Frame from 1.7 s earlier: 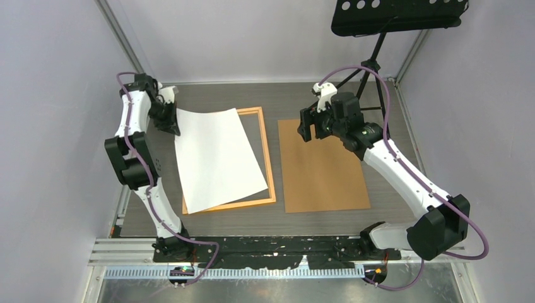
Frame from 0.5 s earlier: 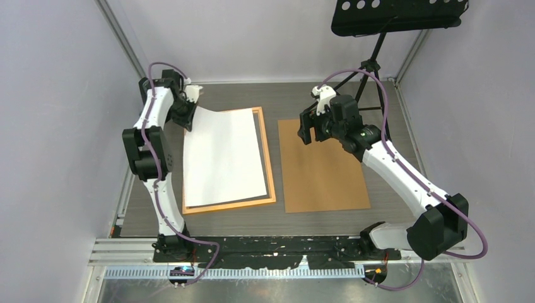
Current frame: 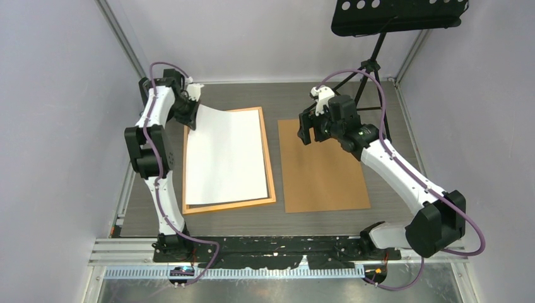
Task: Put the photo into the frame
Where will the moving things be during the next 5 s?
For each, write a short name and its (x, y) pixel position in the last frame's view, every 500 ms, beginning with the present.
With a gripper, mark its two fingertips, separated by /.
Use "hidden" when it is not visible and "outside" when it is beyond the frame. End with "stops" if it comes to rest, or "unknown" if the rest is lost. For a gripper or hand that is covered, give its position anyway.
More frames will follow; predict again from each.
robot's left gripper: (195, 128)/(195, 128) (195, 132)/(196, 132) (195, 134)/(195, 134) (193, 134)/(195, 134) (181, 132)/(200, 135) (191, 130)/(210, 135) (208, 136)/(227, 141) (218, 144)/(236, 147) (221, 151)/(238, 153) (222, 152)/(239, 154) (220, 131)/(240, 133)

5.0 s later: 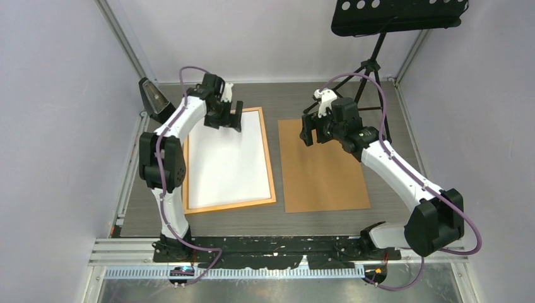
robot's left gripper: (220, 129)/(240, 130) (225, 127)/(244, 126) (227, 125)/(245, 120) (228, 122)/(245, 117) (225, 119)/(242, 113) (225, 120)/(242, 114) (226, 123)/(242, 118) (225, 129)/(242, 123) (210, 110)/(231, 105) (188, 127)/(209, 123) (177, 135)/(198, 132)
robot's right gripper: (302, 135)/(320, 128) (301, 136)/(319, 129) (300, 138)/(318, 131) (299, 138)/(317, 131) (299, 138)/(316, 131) (298, 138)/(316, 132) (298, 138)/(316, 132) (297, 135)/(314, 130) (278, 138)/(293, 131) (262, 143)/(275, 136) (263, 147)/(269, 144)

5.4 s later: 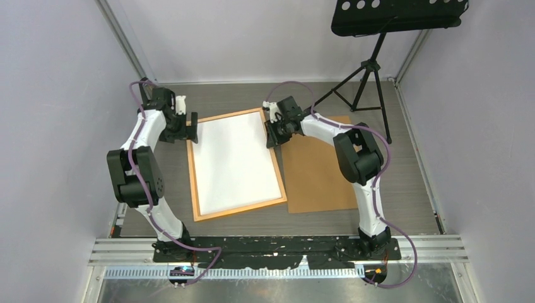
white photo sheet: (233, 161) (249, 169) (264, 179) stops
wooden picture frame: (232, 161) (248, 169) (264, 179) stops
brown backing board: (324, 162) (334, 160) (341, 157) stops
robot's left gripper: (175, 142)/(197, 141) (177, 141)/(198, 142) (186, 132)/(206, 134) (196, 150)/(213, 154) (194, 155)/(211, 161) (195, 150)/(213, 156) (202, 155)/(220, 160) (207, 158)/(224, 164) (208, 163)/(225, 168) (209, 162)/(219, 166) (210, 160)/(217, 162)
robot's right gripper: (269, 147)/(272, 145) (282, 151)/(285, 148) (285, 146)/(287, 144) (282, 147)/(284, 145) (282, 148)/(283, 145) (278, 148)/(284, 140) (281, 156)/(287, 145) (284, 167)/(291, 155) stops

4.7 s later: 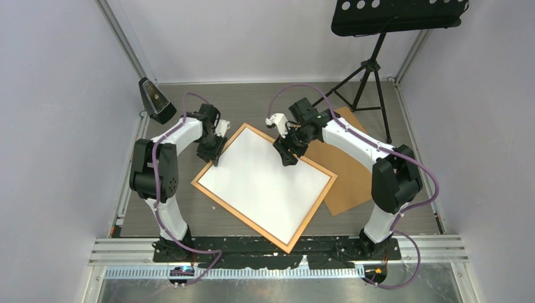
white photo sheet: (264, 181) (264, 181) (264, 181) (271, 183) (279, 185) (278, 184) (273, 182) (263, 177) (244, 168) (209, 168) (207, 170)
wooden picture frame: (264, 181) (264, 181) (264, 181) (271, 183) (279, 185) stops
robot's left gripper: (210, 162)/(217, 164) (207, 160)/(221, 164) (212, 161)/(226, 165) (217, 166)/(231, 168) (221, 173)/(236, 175) (224, 174)/(233, 175) (224, 172)/(227, 172) (219, 165)/(219, 165) (194, 152)/(194, 152) (155, 149)/(156, 149) (148, 156)/(149, 155)
robot's right gripper: (284, 165)/(290, 153) (283, 165)/(290, 154) (283, 166)/(290, 154) (309, 165)/(318, 155) (319, 164)/(328, 155) (318, 165)/(327, 156) (314, 161)/(323, 152) (311, 158)/(320, 150) (309, 158)/(318, 149) (307, 157)/(316, 149) (302, 156)/(311, 148)

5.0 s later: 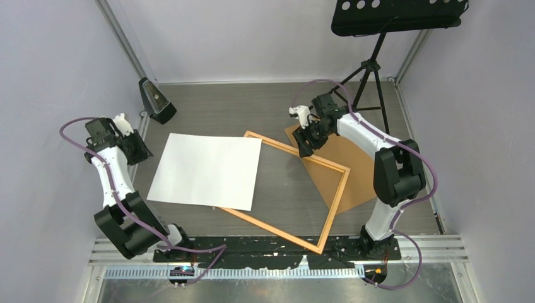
white photo sheet: (207, 170) (207, 170) (207, 170) (205, 170) (201, 165) (197, 153) (201, 148) (205, 143) stops
robot's left gripper: (147, 157)/(152, 155) (168, 172)/(184, 166) (179, 179)/(195, 175) (181, 181)/(196, 177) (181, 181)/(196, 177) (179, 176)/(195, 173) (189, 168)/(205, 167) (208, 172)/(222, 173) (219, 177)/(231, 179) (227, 173)/(228, 173) (225, 173)/(231, 174)
robot's right gripper: (300, 156)/(309, 148) (270, 158)/(279, 150) (256, 168)/(266, 164) (248, 163)/(256, 162) (241, 150)/(243, 150) (236, 128)/(236, 128) (241, 105)/(243, 104) (254, 113)/(265, 110) (278, 143)/(288, 136) (291, 164)/(300, 156) (293, 163)/(302, 155)

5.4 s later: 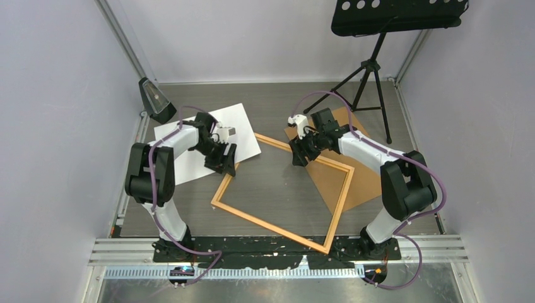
robot's left gripper: (223, 172)/(235, 174) (229, 176)/(238, 177) (233, 176)/(233, 176) (228, 173)/(229, 173) (232, 174)/(232, 174) stops
robot's right gripper: (294, 164)/(302, 155) (295, 162)/(304, 154) (298, 160)/(307, 153) (302, 159)/(311, 152) (315, 165)/(325, 158) (320, 170)/(330, 163) (321, 171)/(332, 164) (323, 172)/(334, 165) (326, 174)/(337, 167) (329, 172)/(339, 165) (333, 171)/(344, 163)

